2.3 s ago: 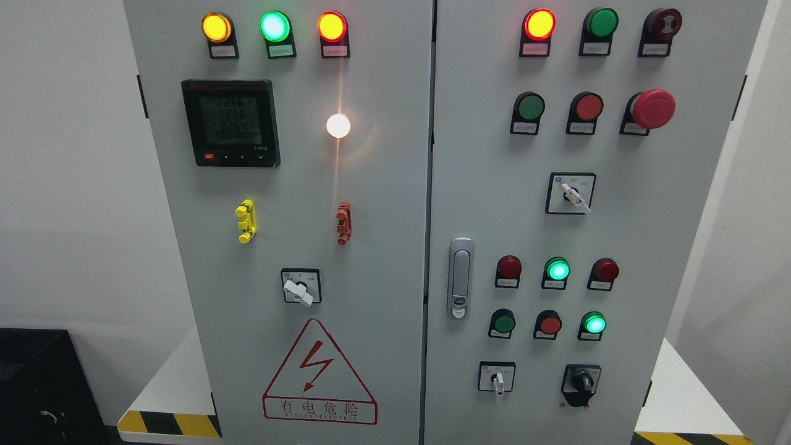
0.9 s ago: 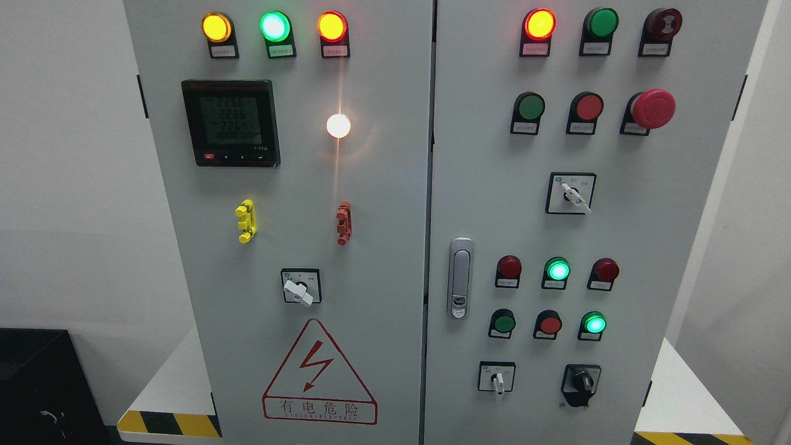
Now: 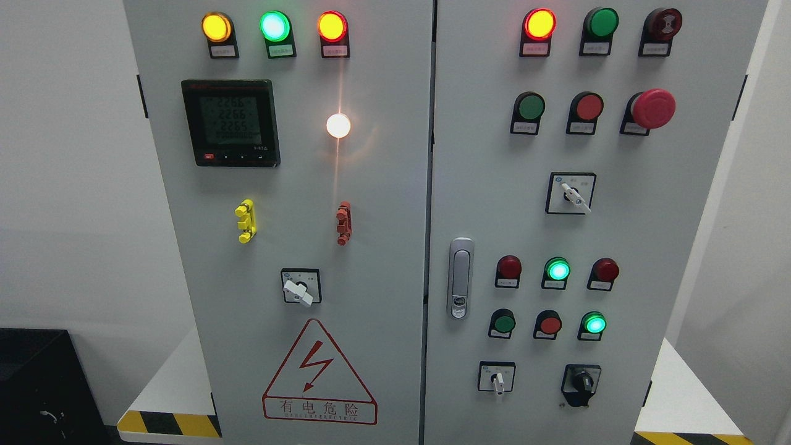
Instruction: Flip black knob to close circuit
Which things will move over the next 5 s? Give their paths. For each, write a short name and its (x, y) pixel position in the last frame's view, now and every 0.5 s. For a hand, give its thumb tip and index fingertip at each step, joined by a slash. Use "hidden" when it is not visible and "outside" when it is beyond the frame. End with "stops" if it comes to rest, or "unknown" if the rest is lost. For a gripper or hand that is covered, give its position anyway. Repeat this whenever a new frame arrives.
grey robot hand: outside outside outside outside outside outside outside (552, 444)/(602, 440) (558, 421)/(608, 423) (566, 405)/(614, 408) (571, 400)/(619, 401)

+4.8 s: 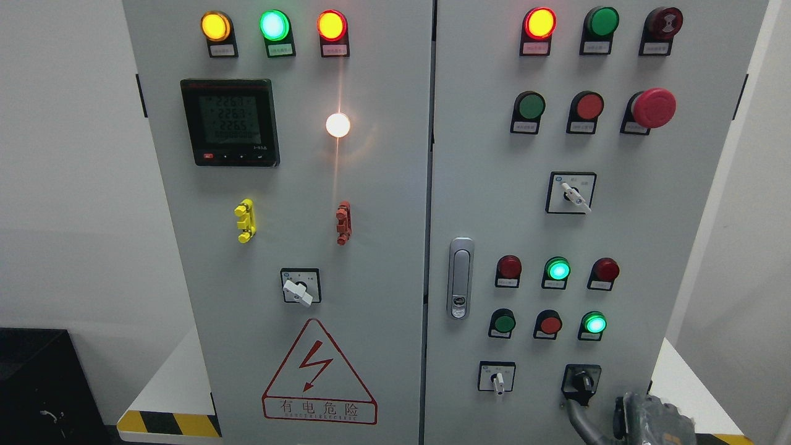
grey robot hand: (571, 402)/(619, 403) (571, 398)/(621, 398) (574, 397)/(625, 397) (579, 398)/(629, 398) (582, 400)/(633, 398) (586, 400)/(636, 398) (588, 400)/(637, 396) (586, 399)/(635, 395) (581, 396)/(631, 393) (574, 396)/(624, 395) (576, 399)/(624, 399)

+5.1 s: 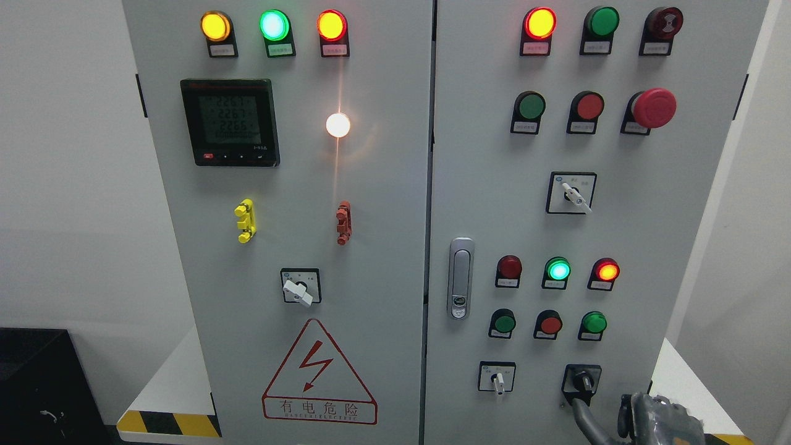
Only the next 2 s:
grey robot hand: (577, 400)/(624, 400) (580, 415)/(613, 420) (581, 428)/(601, 436) (575, 439)/(591, 434) (571, 444)/(585, 433)

